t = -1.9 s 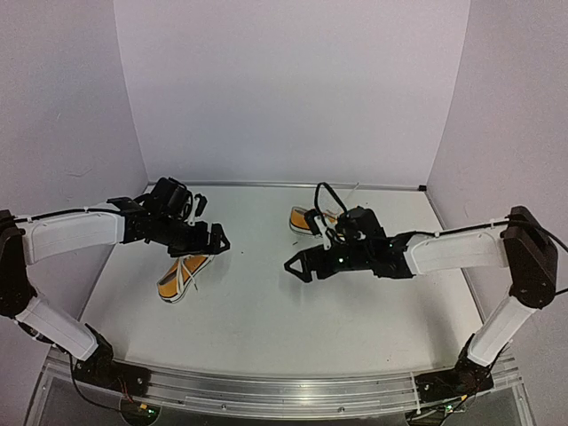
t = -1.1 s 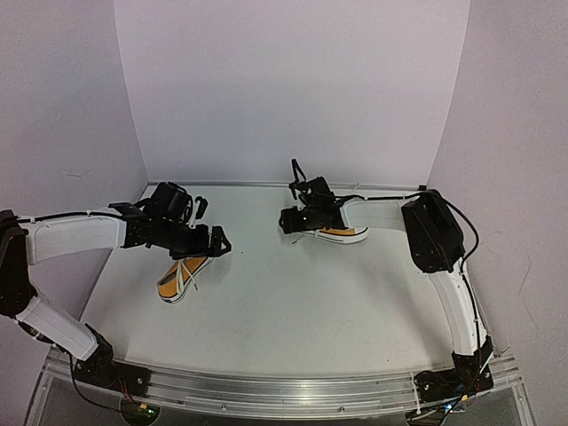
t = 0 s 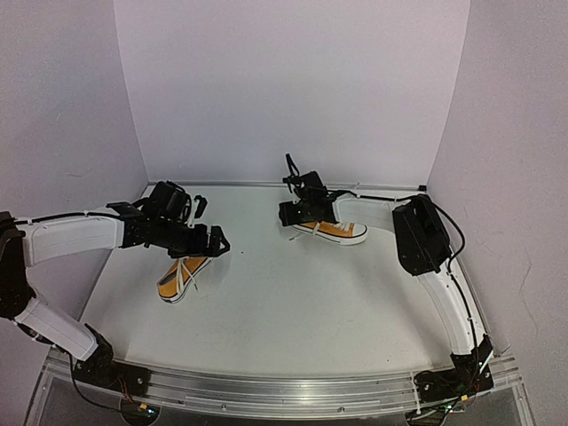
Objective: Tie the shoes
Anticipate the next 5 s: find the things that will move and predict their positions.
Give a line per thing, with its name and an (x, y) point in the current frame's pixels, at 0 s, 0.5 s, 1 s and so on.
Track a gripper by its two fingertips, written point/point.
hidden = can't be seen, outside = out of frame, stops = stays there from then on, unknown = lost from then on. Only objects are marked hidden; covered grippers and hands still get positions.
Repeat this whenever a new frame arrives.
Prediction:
orange sneaker: (328, 227) (330, 241) (328, 254) (311, 277) (296, 293) (292, 292) (290, 289) (285, 263) (277, 226) (266, 204) (246, 191)
white shoelace: (328, 225) (331, 239) (334, 256) (321, 276) (306, 285) (301, 284) (298, 282) (290, 261) (280, 230) (269, 208) (252, 195)
left gripper: (229, 249)/(230, 246) (230, 245)/(231, 241) (237, 242)/(237, 239) (241, 242)/(241, 239) (250, 259)/(252, 255) (268, 292)/(275, 288) (267, 288)/(272, 285) (261, 264)/(265, 261) (254, 232)/(257, 227) (243, 214)/(245, 209) (222, 202)/(225, 198)
right gripper: (283, 223)/(280, 214) (295, 231)/(292, 225) (295, 246)/(293, 242) (282, 277)/(279, 273) (291, 291)/(289, 287) (331, 281)/(331, 277) (337, 280)/(337, 276) (318, 288)/(318, 284) (290, 300)/(289, 296) (271, 298)/(270, 294) (259, 286)/(259, 281)

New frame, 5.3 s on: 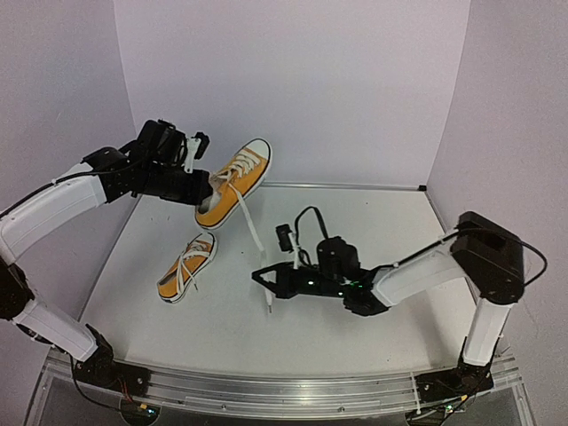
orange sneaker: (233, 184) (271, 261) (302, 283) (306, 280) stops
white shoelace: (241, 186) (285, 256) (312, 273) (310, 270) (306, 269) (307, 269) (307, 268) (307, 266) (302, 265) (298, 266) (298, 267)
left gripper: (210, 195)/(213, 191) (253, 274)/(256, 269) (291, 299)/(294, 295) (282, 272)/(286, 267) (252, 245)/(255, 240) (244, 262)/(248, 259) (241, 260)/(245, 257) (244, 258)/(247, 255) (272, 264)/(273, 261) (289, 279)/(290, 275) (288, 302)/(288, 299)
right gripper: (252, 278)/(252, 273) (336, 262)/(335, 258) (351, 264)/(350, 260) (351, 254)/(351, 250) (352, 247)/(352, 244) (357, 249)/(356, 246) (358, 243)/(357, 239) (351, 224)/(351, 220) (299, 235)/(298, 231) (264, 247)/(262, 244) (263, 244)/(261, 240)

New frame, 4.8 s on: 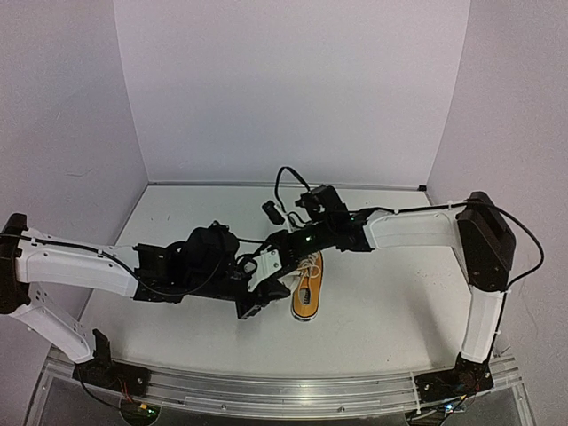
left gripper: (289, 295)/(290, 291) (285, 314)/(286, 311) (285, 317)/(286, 313) (286, 319)/(287, 316) (283, 303)/(284, 300) (279, 283)/(280, 279) (269, 291)/(270, 288) (271, 280)/(272, 277) (273, 304)/(274, 300) (272, 309)/(273, 306) (270, 310)/(271, 307)
right gripper: (257, 256)/(256, 253) (271, 225)/(270, 221) (262, 247)/(260, 243) (252, 269)/(251, 264) (269, 263)/(267, 258) (291, 251)/(290, 247) (296, 238)/(294, 234) (281, 253)/(280, 249) (281, 266)/(279, 263) (285, 278)/(282, 275) (288, 286)/(284, 284)

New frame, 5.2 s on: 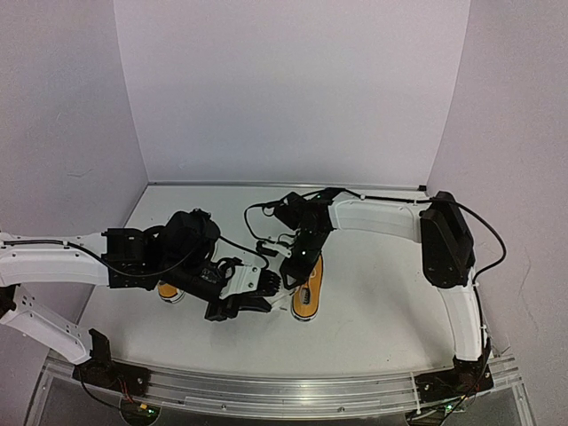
left gripper: (270, 311)/(271, 307) (271, 311)/(272, 307) (266, 300)/(267, 297) (270, 302)/(271, 299) (271, 300)/(273, 296) (271, 300)/(273, 298) (266, 304)/(268, 300) (265, 293)/(266, 291) (274, 276)/(275, 273) (288, 272)/(288, 268) (292, 273)/(293, 270)
right gripper: (288, 289)/(285, 287) (294, 285)/(289, 282) (295, 270)/(289, 267) (290, 279)/(286, 277) (293, 287)/(289, 284) (296, 287)/(290, 284) (297, 281)/(292, 278) (299, 270)/(295, 266) (302, 266)/(299, 263) stops

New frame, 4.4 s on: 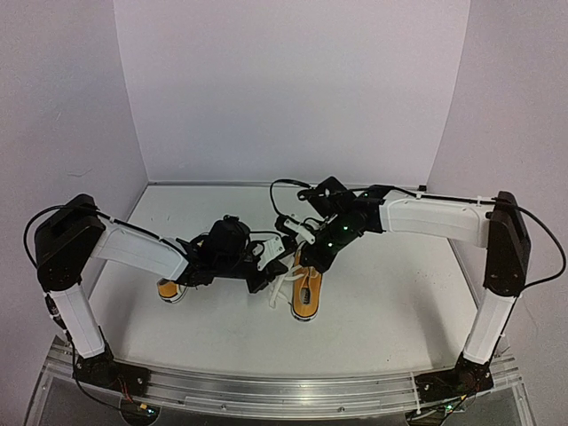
left gripper: (287, 272)/(288, 268) (291, 273)/(292, 270) (296, 274)/(296, 270) (299, 272)/(300, 269) (302, 279)/(303, 276) (304, 275)/(305, 272) (304, 263)/(305, 259) (311, 278)/(311, 275) (317, 281)/(318, 278) stops
right gripper: (303, 266)/(300, 263) (302, 265)/(299, 261) (302, 264)/(300, 260) (304, 264)/(301, 260) (307, 261)/(304, 258) (308, 260)/(306, 257) (308, 259)/(306, 257) (308, 259)/(306, 257) (309, 262)/(307, 259) (311, 263)/(309, 260) (336, 254)/(335, 249)

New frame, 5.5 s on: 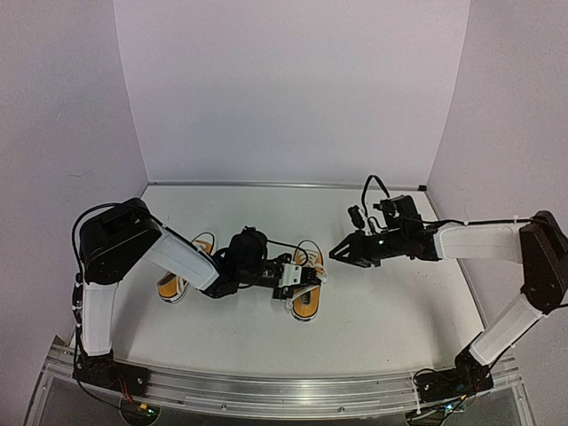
white shoelace: (306, 277) (306, 277) (306, 277) (306, 277) (306, 277) (306, 277) (305, 277) (305, 277) (305, 276) (308, 264) (310, 261)
left gripper: (321, 283)/(321, 280) (321, 284)/(321, 281) (320, 285)/(320, 282) (320, 286)/(320, 283) (321, 287)/(321, 285) (314, 289)/(314, 286) (290, 295)/(287, 286) (279, 298)/(276, 288) (287, 297)/(287, 292) (262, 267)/(263, 263) (229, 251)/(232, 243)
right gripper: (329, 257)/(328, 254) (327, 266)/(326, 261) (324, 273)/(323, 268) (321, 278)/(319, 274) (320, 281)/(318, 277) (322, 271)/(321, 268) (324, 269)/(323, 266) (325, 270)/(324, 267) (326, 269)/(325, 265) (358, 250)/(357, 246) (399, 255)/(398, 250)

